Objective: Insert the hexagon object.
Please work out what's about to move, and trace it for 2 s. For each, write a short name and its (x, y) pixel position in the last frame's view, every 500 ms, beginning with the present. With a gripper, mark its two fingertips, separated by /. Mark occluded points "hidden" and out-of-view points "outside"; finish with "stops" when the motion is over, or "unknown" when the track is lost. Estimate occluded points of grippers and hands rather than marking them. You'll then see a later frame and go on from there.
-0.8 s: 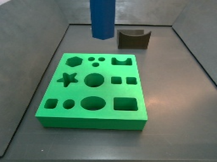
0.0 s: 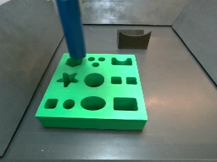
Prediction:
blue hexagonal peg: (72, 29) (66, 36) (68, 38) (68, 41) (68, 46)
robot gripper: (59, 15)/(82, 15) (52, 23)/(76, 23) (55, 26)/(78, 25) (54, 29)/(76, 28) (55, 35)/(76, 34)

